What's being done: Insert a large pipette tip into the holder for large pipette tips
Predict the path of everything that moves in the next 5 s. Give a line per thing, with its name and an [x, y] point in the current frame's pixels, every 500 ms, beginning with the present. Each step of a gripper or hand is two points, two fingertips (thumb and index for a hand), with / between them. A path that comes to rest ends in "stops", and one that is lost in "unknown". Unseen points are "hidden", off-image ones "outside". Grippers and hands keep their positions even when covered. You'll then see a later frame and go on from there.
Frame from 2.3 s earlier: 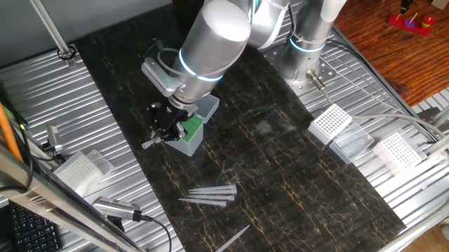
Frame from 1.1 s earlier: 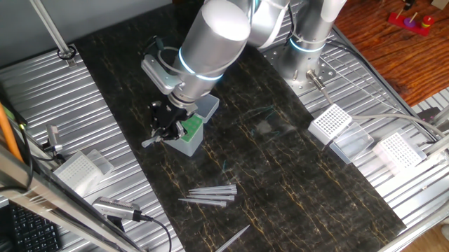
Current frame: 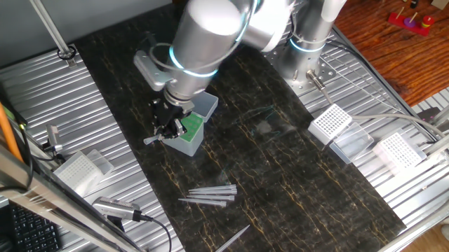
large clear pipette tip: [163, 134] [159, 155] [156, 175] stops
gripper: [160, 136]/[159, 134] [160, 137]/[158, 133] [159, 135]/[159, 135] [160, 140]/[160, 140] [163, 152]/[161, 147] [161, 155]/[159, 149] [161, 162]/[159, 156] [162, 165]/[160, 160] [162, 163]/[161, 162] [163, 164]/[163, 164] [164, 168]/[164, 168]

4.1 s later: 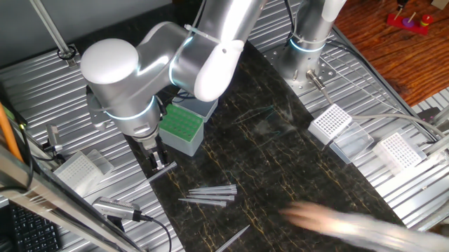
human hand: [289, 220]/[279, 211] [286, 223]/[275, 214] [283, 226]/[272, 217] [281, 228]/[269, 218] outside outside outside outside outside outside outside
gripper: [162, 163]/[162, 163] [164, 164]/[164, 164] [164, 168]/[164, 167] [166, 171]/[164, 165] [168, 170]/[166, 165] [167, 171]/[166, 165] [173, 178]/[173, 177] [190, 175]/[190, 175] [202, 177]/[201, 176] [205, 186]/[203, 180] [206, 190]/[204, 185]

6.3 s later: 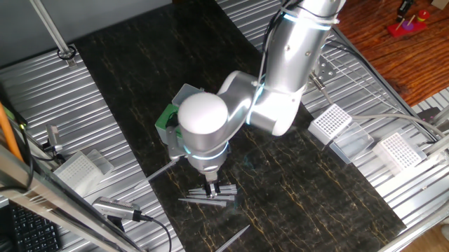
large clear pipette tip: [213, 188] [213, 188] [213, 188] [213, 188] [213, 188] [213, 188] [213, 188] [213, 188] [213, 188] [209, 182] [206, 176]
large clear pipette tip: [203, 202] [203, 202] [203, 202] [203, 202] [203, 202] [203, 202] [203, 202] [203, 203] [201, 213] [199, 220] [198, 227]
gripper: [211, 193]/[209, 187] [215, 187]/[213, 182] [218, 191]/[216, 185] [218, 191]/[217, 185] [219, 190]/[218, 184] [221, 184]/[220, 184] [220, 186]/[220, 184] [222, 188]/[220, 183] [221, 188]/[220, 183] [219, 183]/[218, 181] [216, 174]/[215, 172]

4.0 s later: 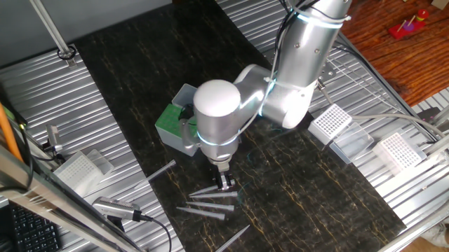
large clear pipette tip: [213, 188] [209, 182] [206, 176] [203, 166] [201, 155] [198, 137] [194, 117] stops
large clear pipette tip: [201, 213] [199, 220] [198, 227] [192, 236] [186, 245] [184, 247] hidden hidden hidden hidden hidden
gripper: [222, 188]/[220, 183] [220, 183]/[219, 181] [217, 177]/[216, 175] [208, 163]/[207, 161] [208, 154]/[207, 152] [205, 134]/[204, 132] [202, 112]/[201, 110] [198, 112]/[197, 110] [197, 112]/[197, 110] [199, 110]/[199, 108] [202, 109]/[201, 107]

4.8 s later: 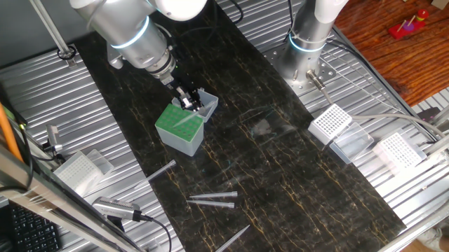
large clear pipette tip: [156, 174] [156, 174] [156, 174] [156, 174] [156, 174] [159, 179] [165, 192] [163, 211] [154, 226] [146, 234] [147, 235]
large clear pipette tip: [194, 115] [190, 117] [187, 119] [184, 119] [183, 119] [183, 118] [184, 118] [184, 118] [185, 117] [186, 118] [188, 120]
green-topped pipette tip holder with hinged lid: [186, 121] [185, 123] [183, 124] [182, 125] [183, 129] [186, 139] [190, 149] stops
human hand: outside outside outside [248, 174]/[249, 162] [203, 135]/[208, 120] [206, 132]/[205, 119] [208, 133]/[201, 122] [211, 135]/[205, 127] [225, 150]/[223, 141] [219, 157]/[217, 144] [204, 162]/[207, 143]
gripper: [201, 109]/[201, 107] [200, 110]/[200, 109] [197, 111]/[196, 109] [190, 113]/[189, 111] [190, 113]/[189, 111] [189, 113]/[188, 112] [190, 113]/[189, 111] [192, 112]/[191, 110] [192, 112]/[191, 111] [192, 114]/[192, 112] [195, 116]/[194, 114]

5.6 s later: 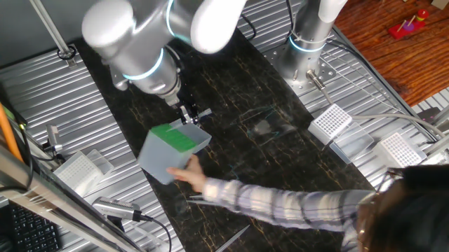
large clear pipette tip: [189, 121] [192, 120] [191, 121] [189, 122] [184, 125] [182, 125] stops
human hand: [168, 170]/[190, 155] [170, 179]/[179, 165] outside outside outside outside outside outside outside outside outside
gripper: [196, 117]/[195, 115] [200, 115]/[199, 113] [200, 115]/[199, 113] [196, 117]/[195, 115] [190, 121]/[189, 119] [186, 124]/[184, 121] [187, 127]/[182, 117] [192, 118]/[188, 109] [201, 108]/[201, 108] [206, 106]/[206, 106] [207, 103]/[207, 103]

